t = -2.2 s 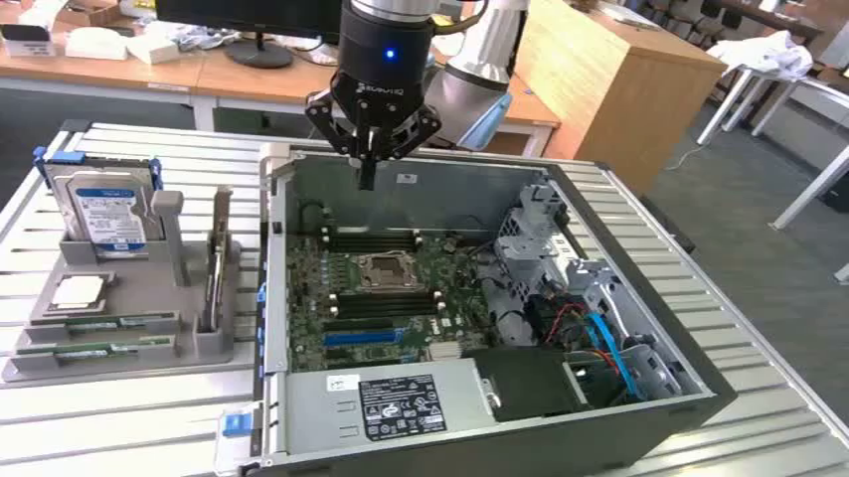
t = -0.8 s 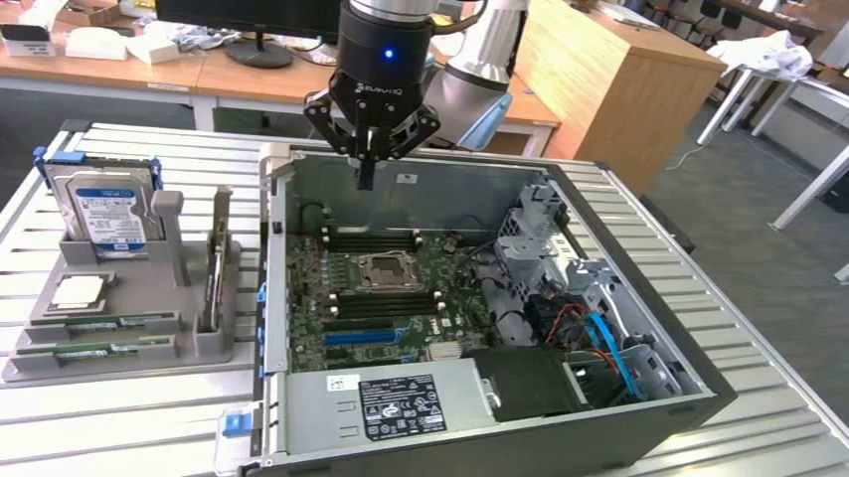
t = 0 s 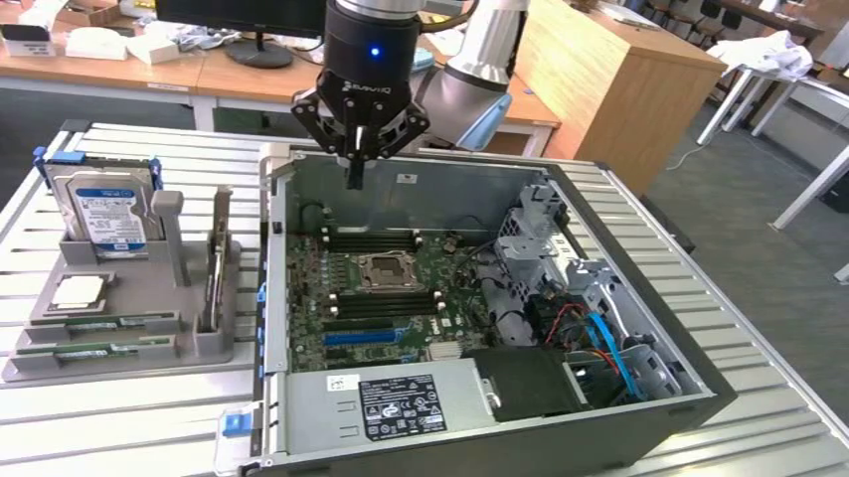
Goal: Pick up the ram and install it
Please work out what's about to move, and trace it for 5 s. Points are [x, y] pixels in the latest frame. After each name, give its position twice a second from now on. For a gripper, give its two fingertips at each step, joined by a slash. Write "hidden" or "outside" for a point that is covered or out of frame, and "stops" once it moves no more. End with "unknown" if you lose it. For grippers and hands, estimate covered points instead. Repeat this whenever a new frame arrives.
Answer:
gripper: [354, 185]/[354, 185] [345, 184]/[345, 184] [334, 184]/[333, 184] [322, 184]/[321, 184] [310, 183]/[309, 183] [296, 183]/[296, 183] [282, 182]/[282, 182] [268, 182]/[268, 182] [254, 181]/[253, 181] [238, 181]/[238, 181] [222, 180]/[222, 180]

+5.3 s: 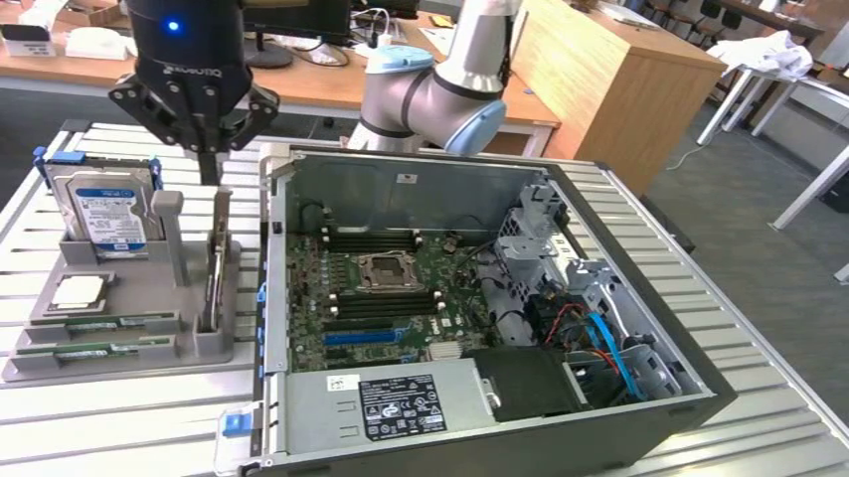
gripper: [213, 180]/[213, 180] [197, 180]/[197, 180] [181, 179]/[180, 179] [166, 179]/[165, 179] [152, 179]/[152, 179] [138, 178]/[138, 178] [123, 178]/[123, 178] [109, 178]/[109, 178] [95, 178]/[95, 178] [82, 178]/[81, 178] [74, 178]/[74, 178]

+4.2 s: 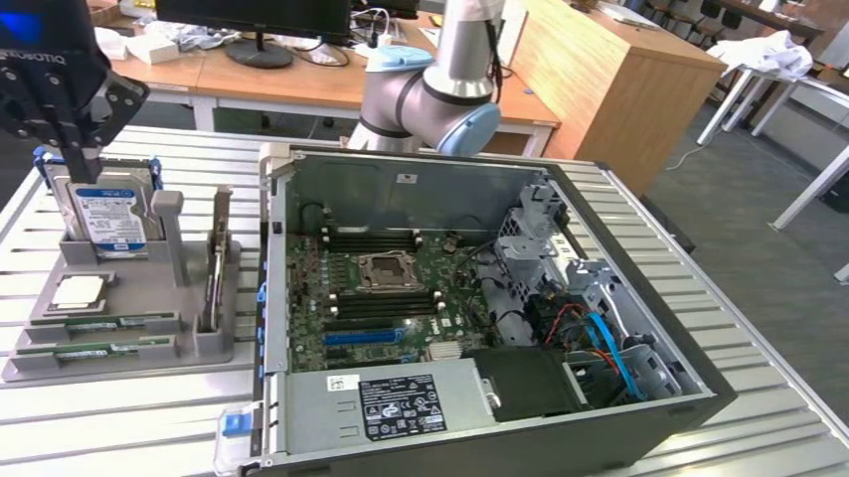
gripper: [89, 178]/[89, 178] [77, 178]/[77, 178] [74, 178]/[74, 178] [74, 178]/[73, 178] [72, 182]/[72, 181] [69, 186]/[69, 186] stops

